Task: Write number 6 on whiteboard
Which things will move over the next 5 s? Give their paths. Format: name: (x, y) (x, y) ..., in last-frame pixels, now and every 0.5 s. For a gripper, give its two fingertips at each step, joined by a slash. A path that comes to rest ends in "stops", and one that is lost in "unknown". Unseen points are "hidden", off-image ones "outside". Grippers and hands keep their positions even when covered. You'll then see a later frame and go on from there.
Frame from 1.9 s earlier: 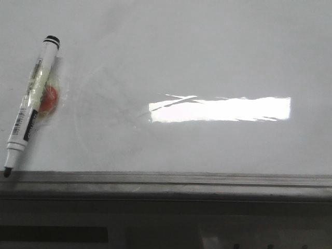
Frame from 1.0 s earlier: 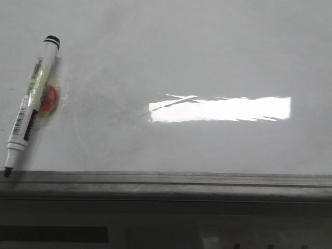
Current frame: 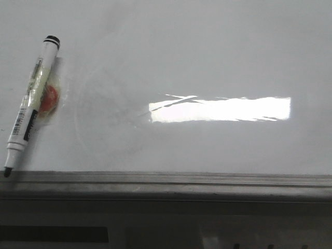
black whiteboard marker with taped red magnet: (33, 103) (33, 103) (33, 103) (33, 103) (33, 103) (33, 103) (33, 103) (33, 103) (35, 103) (48, 104) (69, 96)
left gripper: outside outside outside outside outside outside outside outside (54, 108)/(10, 91) (58, 120)/(33, 108) (75, 119)/(53, 105)

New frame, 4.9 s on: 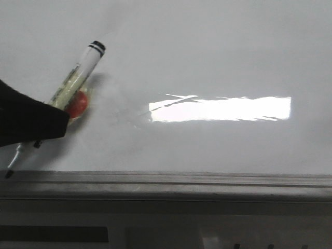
black whiteboard marker with taped red magnet: (59, 104) (118, 54) (150, 28) (159, 27) (157, 16) (153, 0) (136, 3) (154, 46) (121, 9) (79, 28) (79, 33)
left gripper: (66, 126)/(44, 113) (117, 88)/(96, 67) (147, 67)/(124, 36) (152, 66)/(129, 33) outside outside outside outside (5, 18)/(0, 5) (84, 104)/(65, 73) (83, 110)/(73, 87)
right gripper: outside outside (156, 0)/(212, 5) (152, 2)/(194, 5) outside outside outside (150, 23)/(183, 26) outside (66, 0)/(115, 5) (64, 7)/(119, 10)

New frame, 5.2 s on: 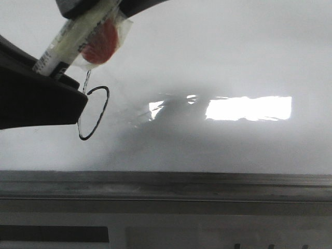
black whiteboard marker with taped red magnet: (79, 35) (34, 44) (20, 65) (25, 81) (26, 84) (27, 87) stops
left gripper: (82, 110)/(75, 91) (52, 97)/(39, 95) (42, 106)/(26, 112) (43, 107)/(22, 118) (39, 84)/(11, 103) (35, 63)/(1, 90) outside outside outside outside outside
right gripper: (63, 9)/(120, 11) (46, 5)/(117, 17) (39, 3)/(116, 19) (40, 3)/(117, 17) (42, 1)/(118, 13) (44, 0)/(119, 9) outside outside outside outside outside

